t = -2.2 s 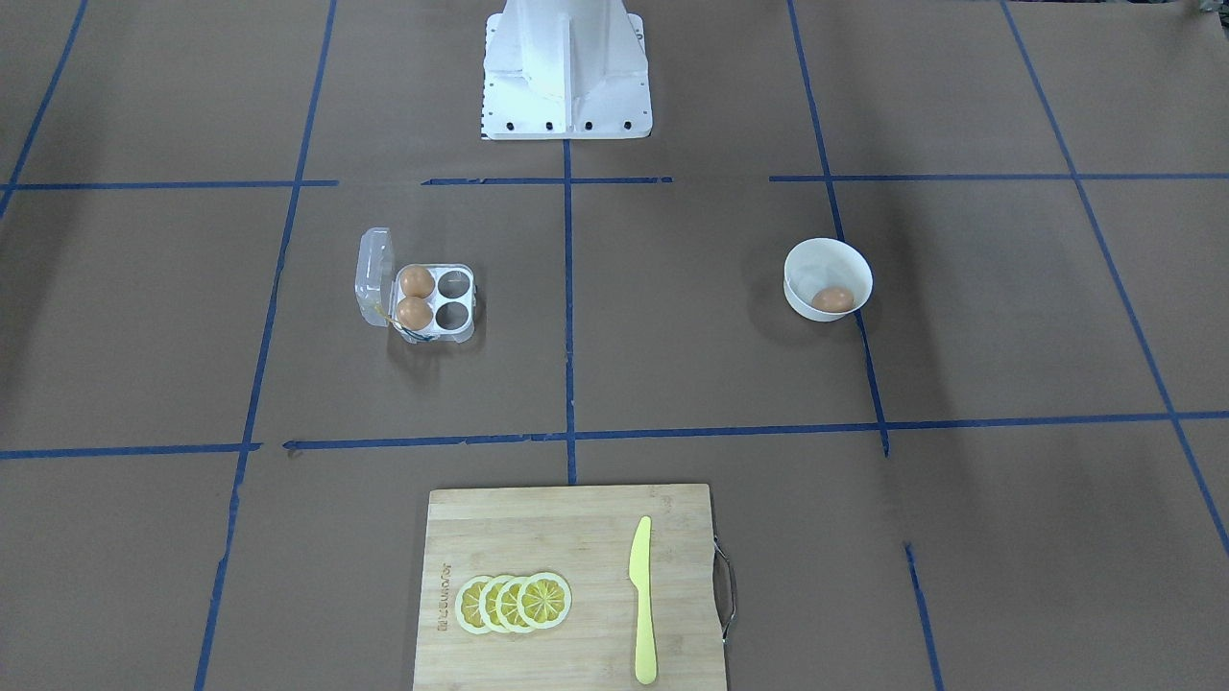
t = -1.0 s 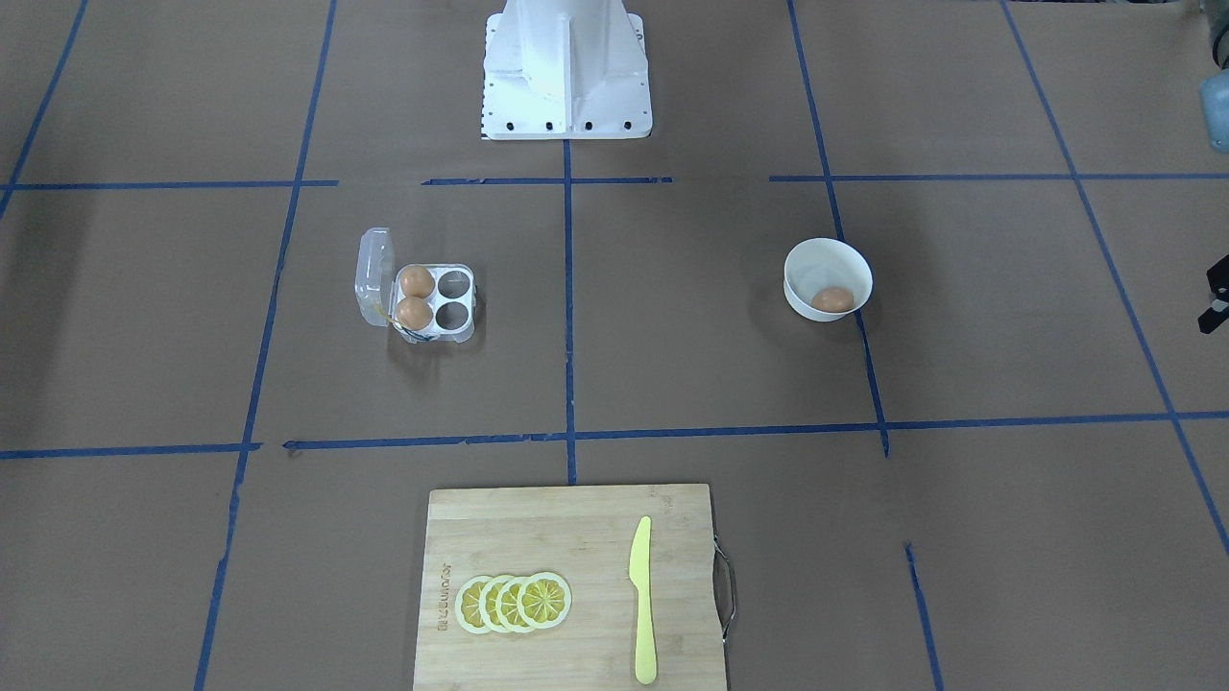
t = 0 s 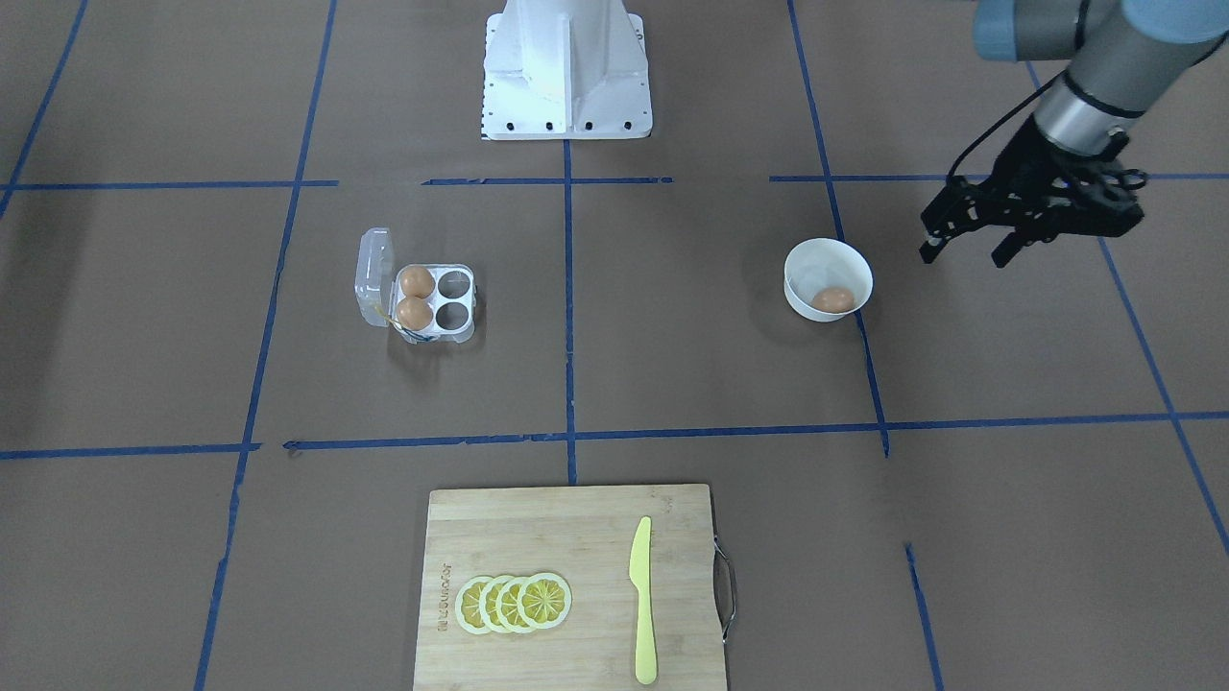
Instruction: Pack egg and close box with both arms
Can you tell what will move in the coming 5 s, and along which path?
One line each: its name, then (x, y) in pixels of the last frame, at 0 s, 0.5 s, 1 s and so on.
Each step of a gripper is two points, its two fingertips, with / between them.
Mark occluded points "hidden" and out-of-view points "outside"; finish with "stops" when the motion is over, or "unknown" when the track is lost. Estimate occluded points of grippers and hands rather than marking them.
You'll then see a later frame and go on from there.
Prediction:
robot's left gripper: (994, 264)/(927, 260) (889, 272)/(828, 275) (865, 289)/(812, 294) (860, 290)/(807, 294) stops

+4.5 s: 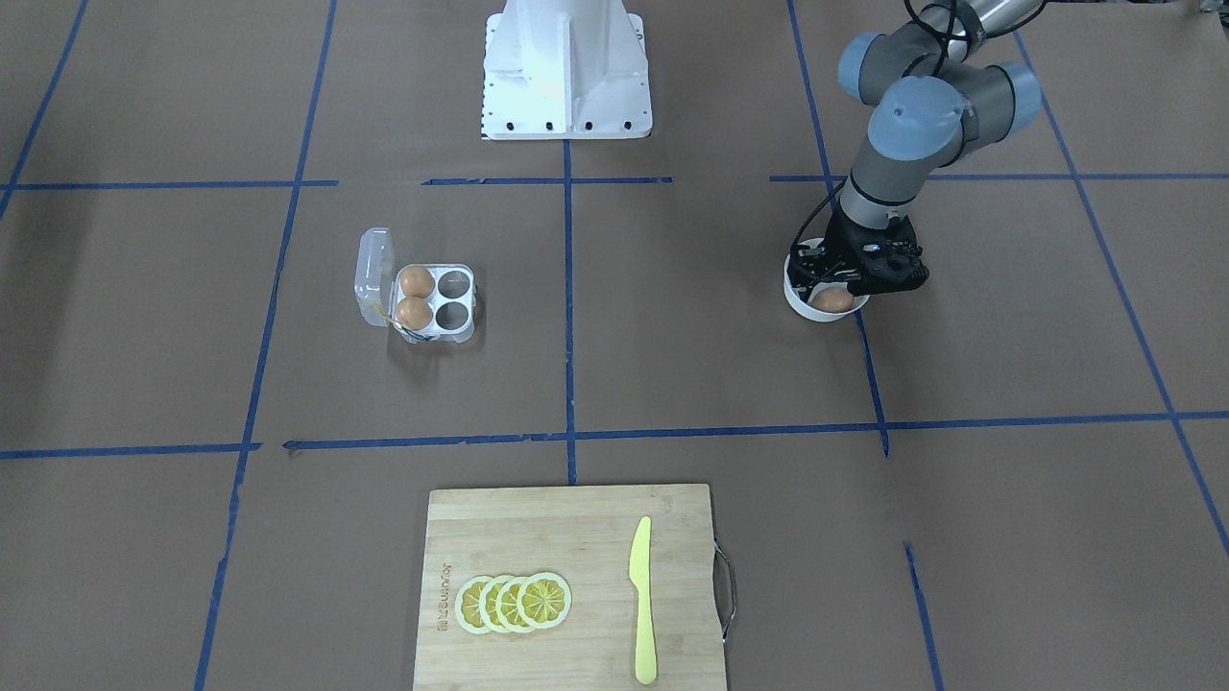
brown egg: (833, 299) (836, 299) (831, 297) (815, 290) (798, 283) (726, 279) (559, 280) (496, 277) (440, 276) (446, 291) (448, 302)
robot's left gripper: (852, 294)/(804, 299) (856, 297)/(808, 302) (856, 302)/(815, 307) (858, 297)/(816, 301) (866, 278)/(822, 280) (749, 277)/(706, 274) (575, 280)/(533, 272) (463, 275)/(420, 264) (454, 277)/(413, 267) (470, 277)/(407, 260) (537, 280)/(473, 265)

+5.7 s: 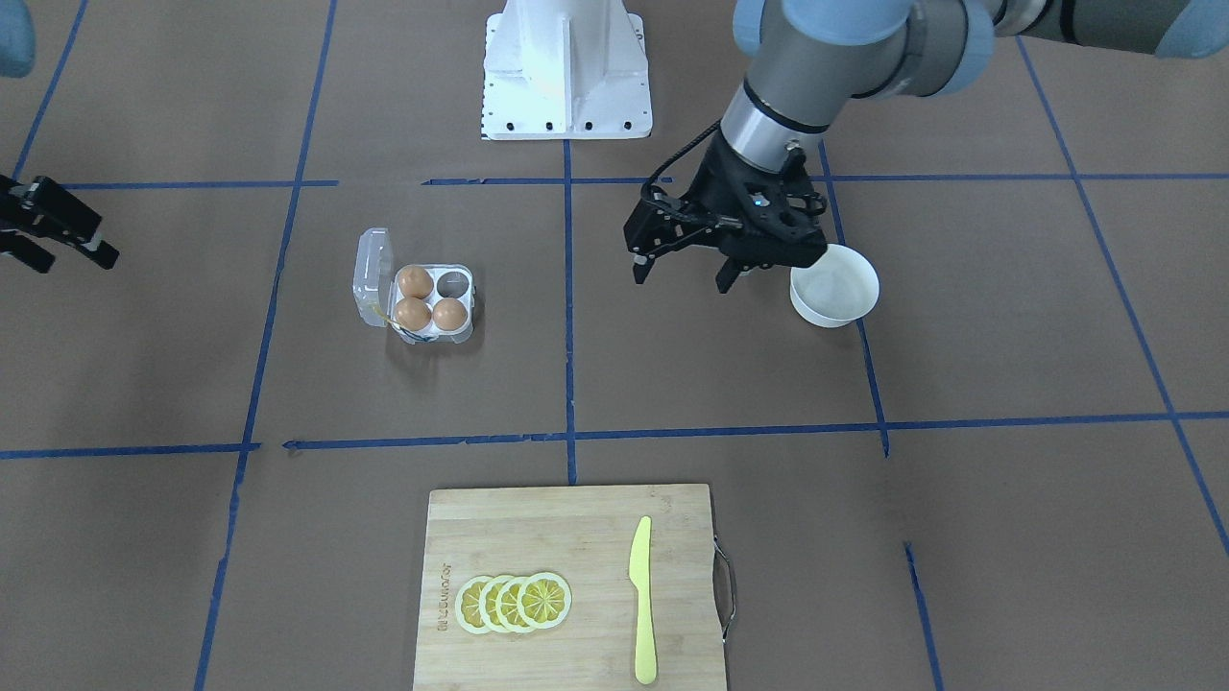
robot's left gripper: (713, 289)/(637, 280) (902, 332)/(815, 324) (1067, 353)/(971, 337) (1098, 352)/(1002, 336) (1179, 346)/(1082, 332) outside outside outside outside outside outside
robot's right gripper: (107, 262)/(43, 266) (222, 246)/(210, 249) (369, 250)/(369, 250) (485, 268)/(485, 268) (533, 255)/(495, 262) (313, 320)/(225, 334) outside outside outside outside outside

